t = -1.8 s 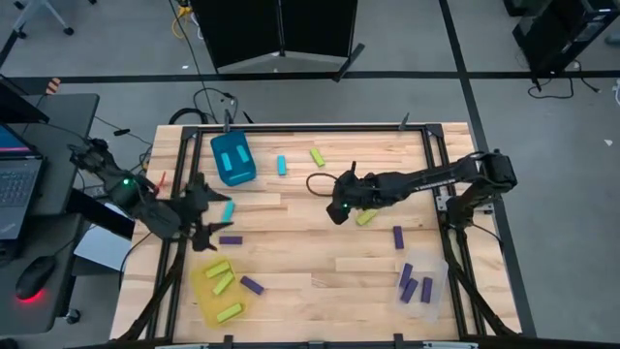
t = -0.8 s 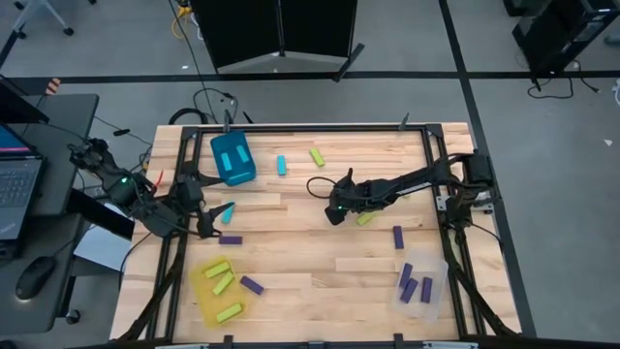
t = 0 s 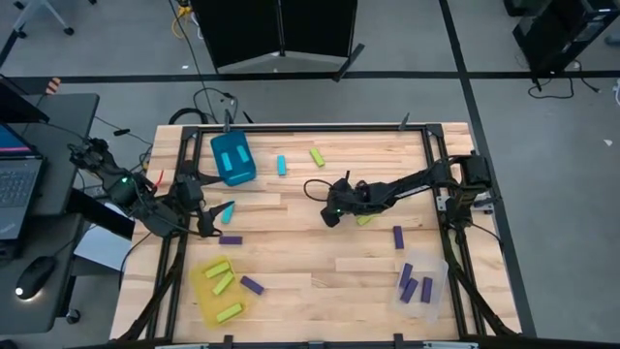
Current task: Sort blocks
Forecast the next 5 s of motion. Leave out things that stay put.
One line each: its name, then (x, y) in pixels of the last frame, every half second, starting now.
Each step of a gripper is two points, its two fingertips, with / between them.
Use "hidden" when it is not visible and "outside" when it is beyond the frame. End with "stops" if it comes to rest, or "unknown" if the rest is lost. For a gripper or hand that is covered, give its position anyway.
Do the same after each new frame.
teal block: hidden (300, 174) (264, 160) (236, 149) (238, 152) stops
robot's left gripper: (227, 179)/(235, 201) (227, 176)/(235, 199) (228, 173)/(237, 197) (227, 172)/(236, 195) (227, 172)/(236, 195) (226, 171)/(236, 194) (226, 170)/(235, 193) (225, 168)/(236, 190) (239, 167)/(249, 187) (257, 210)/(259, 228) (242, 223)/(241, 240)
robot's right gripper: (333, 203)/(338, 199) (297, 178)/(301, 174) (257, 152)/(260, 147) (230, 151)/(232, 146) (226, 154)/(233, 143) (227, 138)/(232, 128) (238, 129)/(243, 120) (270, 124)/(277, 115) (334, 138)/(341, 130) (352, 158)/(358, 149) (350, 165)/(355, 156)

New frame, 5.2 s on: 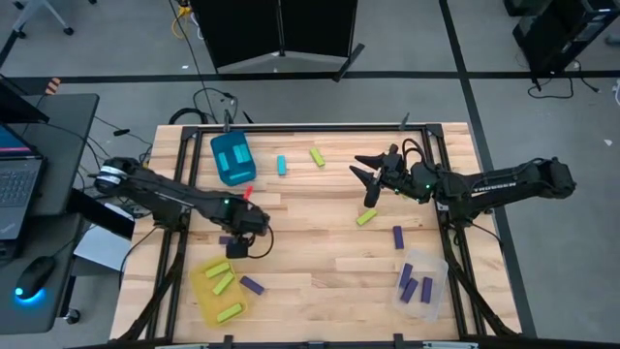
purple block: (231, 240) (231, 240) (231, 240) (231, 240) hidden hidden (358, 233) (402, 253) (412, 267) (411, 273) (417, 293)
robot's left gripper: (243, 223)/(243, 240) (241, 229)/(241, 246) (236, 232)/(236, 248) (237, 233)/(236, 243) (247, 232)/(246, 238) (285, 226)/(283, 233) (361, 228)/(361, 235) (409, 251)/(408, 259) (419, 267)/(417, 274) (419, 265)/(415, 282) (415, 256)/(413, 267)
robot's right gripper: (350, 166)/(355, 157) (350, 167)/(355, 157) (350, 167)/(355, 157) (350, 167)/(355, 157) (350, 166)/(355, 156) (359, 159)/(364, 149) (381, 151)/(384, 140) (388, 149)/(391, 137) stops

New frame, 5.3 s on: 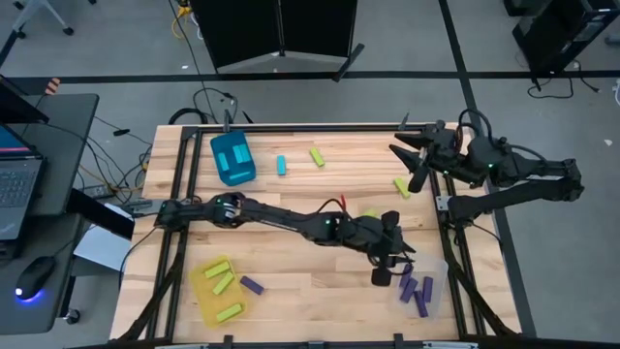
lime green block: (366, 217) (366, 217) (366, 217) (366, 217) (366, 217) (366, 217) hidden hidden hidden hidden (333, 215)
robot's left gripper: (416, 253)/(414, 261) (397, 250)/(397, 257) (381, 246)/(383, 253) (377, 242)/(378, 249) (316, 210)/(317, 216) (280, 193)/(281, 199) (272, 186)/(273, 192) (269, 183)/(270, 188) stops
robot's right gripper: (390, 147)/(394, 137) (389, 155)/(396, 146) (387, 160)/(394, 152) (387, 160)/(394, 152) (381, 194)/(387, 186) (366, 221)/(369, 210) (364, 226)/(364, 212) (364, 227)/(362, 213) (364, 226)/(361, 216) (363, 224)/(361, 218) (335, 223)/(335, 216)

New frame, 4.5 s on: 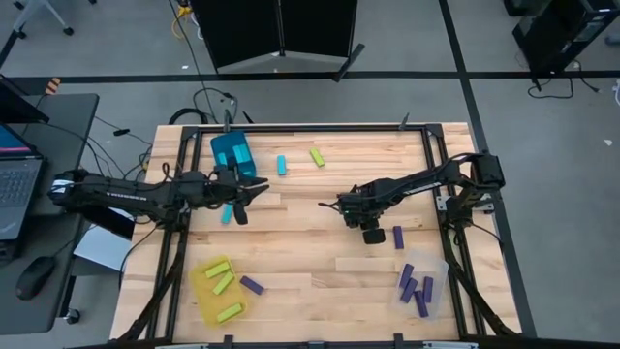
lime green block: hidden (333, 215) (288, 226) (241, 259) (224, 284) (228, 286) (232, 288) stops
robot's left gripper: (269, 181)/(270, 186) (268, 178)/(269, 184) (257, 168)/(258, 174) (231, 161)/(231, 167) (233, 163)/(233, 170) (233, 163)/(233, 169) (233, 163)/(233, 169) (245, 164)/(246, 170) (256, 179)/(258, 183) (228, 200)/(235, 206) (221, 208)/(231, 215)
robot's right gripper: (363, 224)/(361, 218) (335, 223)/(335, 216) (287, 232)/(286, 225) (237, 265)/(235, 257) (219, 291)/(216, 284) (223, 294)/(215, 276) (220, 265)/(215, 247) (282, 202)/(286, 189) (348, 176)/(356, 167) (360, 167)/(369, 159) (361, 170)/(370, 162)

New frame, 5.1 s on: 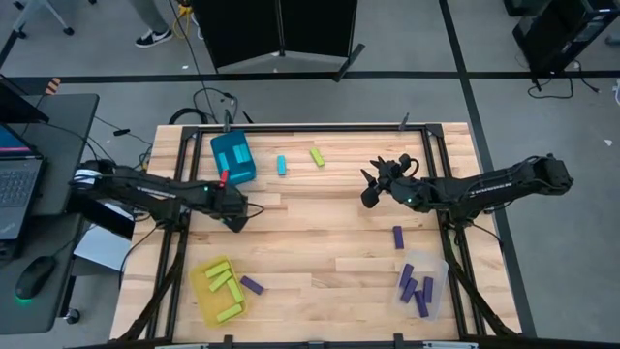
robot's left gripper: (221, 208)/(232, 216) (227, 214)/(234, 219) (235, 213)/(239, 217) (240, 178)/(245, 182) (233, 157)/(238, 160) (228, 154)/(242, 161) (246, 148)/(257, 156) (246, 153)/(254, 164) (249, 161)/(256, 172) stops
robot's right gripper: (361, 170)/(370, 162) (360, 169)/(369, 161) (360, 168)/(368, 160) (359, 167)/(368, 159) (358, 169)/(366, 161) (357, 170)/(366, 161) (347, 167)/(355, 159) (317, 153)/(325, 146) (309, 157)/(319, 148) (311, 160)/(321, 152) (316, 163)/(320, 159)

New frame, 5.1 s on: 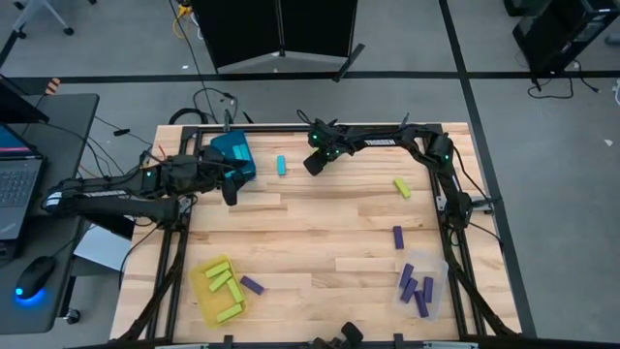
lime green block: (317, 157) (305, 157) (263, 213) (238, 249) (225, 277) (222, 297) (223, 303) stops
robot's left gripper: (249, 162)/(256, 174) (249, 160)/(255, 172) (236, 152)/(241, 164) (234, 152)/(237, 165) (234, 154)/(236, 167) (234, 154)/(236, 167) (234, 154)/(236, 167) (235, 156)/(236, 170) (253, 159)/(256, 173) (291, 173)/(295, 187) (339, 190)/(341, 204)
robot's right gripper: (316, 163)/(320, 160) (304, 163)/(308, 159) (263, 213)/(263, 207) (240, 250)/(240, 243) (221, 290)/(219, 283) (222, 299)/(221, 289) (214, 292)/(212, 274) (236, 246)/(237, 236) (314, 198)/(319, 190) (370, 181)/(376, 174) (388, 174)/(395, 168)

